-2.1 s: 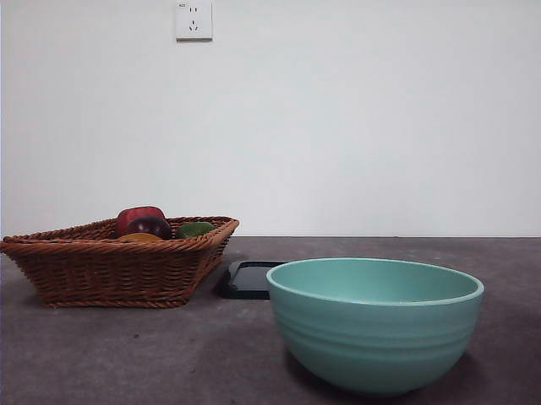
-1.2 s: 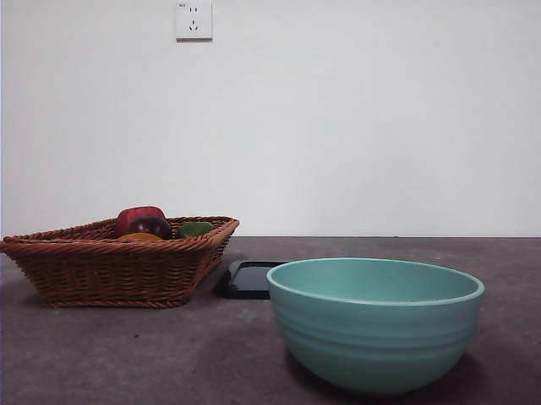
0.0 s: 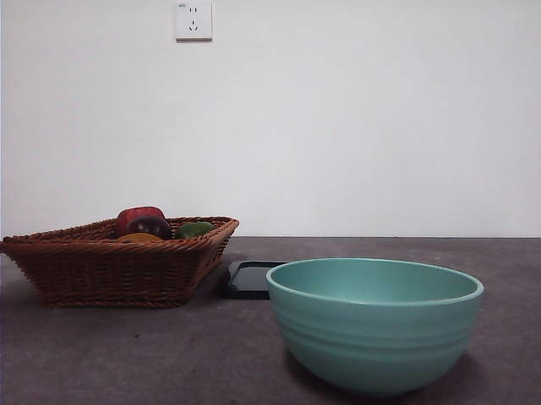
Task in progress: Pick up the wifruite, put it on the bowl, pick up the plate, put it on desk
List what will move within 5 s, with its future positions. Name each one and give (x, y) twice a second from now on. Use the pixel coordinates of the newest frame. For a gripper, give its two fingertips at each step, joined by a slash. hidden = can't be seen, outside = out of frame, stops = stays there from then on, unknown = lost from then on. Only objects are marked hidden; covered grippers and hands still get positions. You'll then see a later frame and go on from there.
left black gripper: outside outside outside outside outside outside outside (41, 93)/(126, 15) (74, 148)/(163, 123) (89, 212)/(176, 202) (93, 249)/(178, 244)

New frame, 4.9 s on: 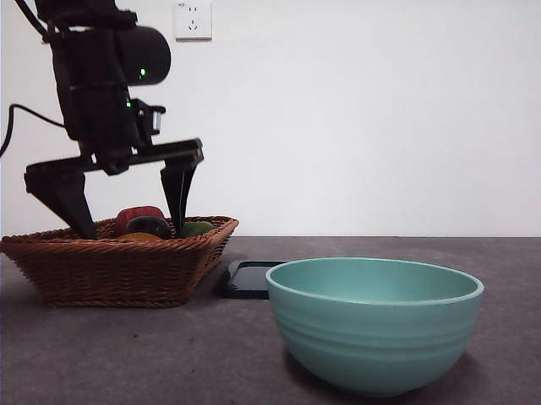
orange fruit: (138, 255) (138, 255) (134, 253) (125, 231) (124, 154) (143, 75) (244, 63) (334, 198) (361, 289) (365, 310) (369, 321)
left black gripper: (93, 241)/(179, 235) (92, 268)/(176, 265) (99, 267)/(163, 264) (97, 241)/(158, 239) (96, 162)/(163, 164) (104, 78)/(191, 86) (200, 76)/(303, 72) (295, 208)/(394, 214) (322, 298)/(415, 307) (325, 301)/(427, 308) (331, 233)/(473, 232)

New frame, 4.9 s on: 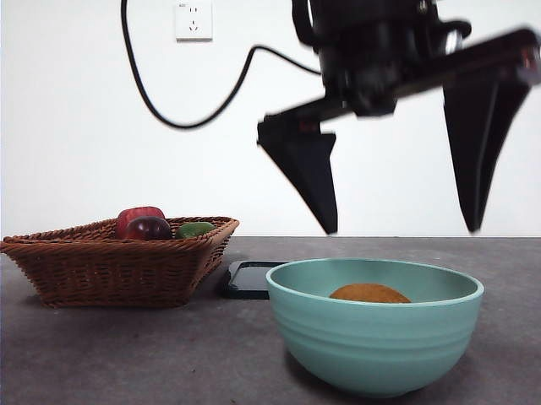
orange fruit: (369, 321) (369, 321) (369, 321) (369, 321) (369, 321) (369, 321) (369, 321) (369, 321) (369, 321) (366, 321) (360, 315)
right black gripper: outside outside outside outside outside outside outside (443, 118)/(531, 132) (425, 204)/(517, 209) (418, 291)/(512, 290) (423, 312)/(455, 307)

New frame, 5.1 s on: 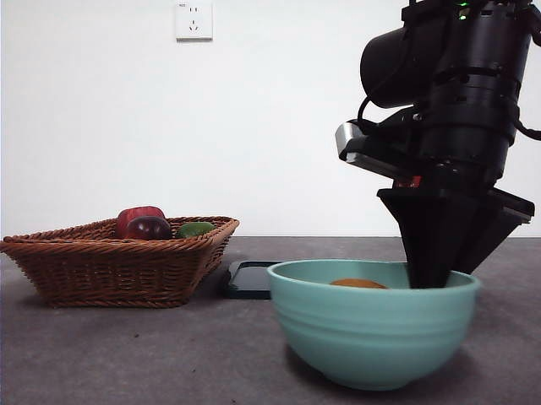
teal bowl: (374, 321) (334, 236) (332, 242) (338, 255) stops
left black gripper: outside outside outside outside outside outside outside outside outside (201, 86)/(309, 45) (253, 146)/(342, 128)
right black gripper: (425, 311)/(440, 305) (390, 225)/(400, 224) (376, 233)/(383, 233) (379, 245)/(385, 245) (377, 100)/(444, 109) outside outside outside outside outside outside

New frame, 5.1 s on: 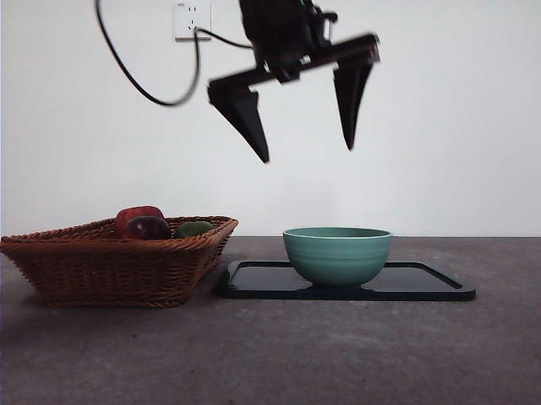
orange fruit: hidden hidden hidden hidden (335, 251) (336, 244) (338, 151) (338, 70) (212, 40) (136, 181) (115, 219)
left black gripper: (266, 162)/(350, 149) (291, 221)/(369, 219) (302, 233)/(380, 231) (306, 247)/(378, 247) (309, 253)/(373, 254) (312, 247)/(364, 249) (314, 157)/(367, 157) (311, 81)/(372, 73) (178, 40)/(247, 50) (111, 185)/(170, 196) (91, 223)/(147, 226)

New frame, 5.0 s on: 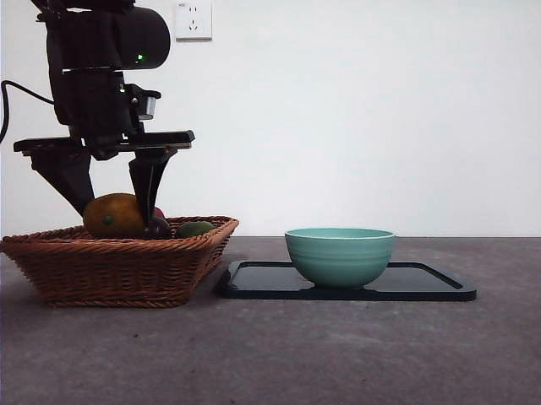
orange fruit: (115, 217) (125, 256) (132, 255) stops
teal bowl: (341, 256) (341, 256) (341, 256) (341, 256) (341, 256) (341, 256) (341, 256) (341, 256) (341, 256) (340, 251) (349, 211)
left black gripper: (90, 222)/(147, 224) (97, 258)/(154, 259) (88, 218)/(173, 211) (67, 91)/(155, 69) outside outside outside outside outside outside outside
right black gripper: outside outside outside outside outside outside (427, 80)/(536, 142) (351, 172)/(447, 210) (348, 224)/(407, 240) (373, 236)/(394, 240) (398, 197)/(404, 197)

